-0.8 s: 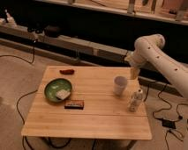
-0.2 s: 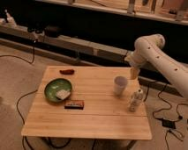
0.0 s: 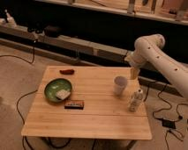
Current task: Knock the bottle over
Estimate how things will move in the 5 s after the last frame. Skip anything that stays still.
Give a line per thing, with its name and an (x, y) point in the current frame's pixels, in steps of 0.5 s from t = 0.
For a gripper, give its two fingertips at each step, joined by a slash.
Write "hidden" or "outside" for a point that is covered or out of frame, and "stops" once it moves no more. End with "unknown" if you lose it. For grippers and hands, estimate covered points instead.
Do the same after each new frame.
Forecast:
clear plastic bottle: (136, 101) (136, 101) (136, 101) (136, 101) (136, 101) (136, 101) (136, 101) (136, 101) (136, 101) (133, 101) (121, 102)
robot's right gripper: (133, 80)/(127, 62) (133, 80)/(127, 62) (133, 80)/(127, 62) (133, 80)/(127, 62) (144, 78)/(138, 62) (148, 81)/(146, 75) (148, 82)/(146, 76) (148, 88)/(146, 82) (149, 96)/(146, 90) (146, 101)/(143, 94) (128, 97)/(125, 90)

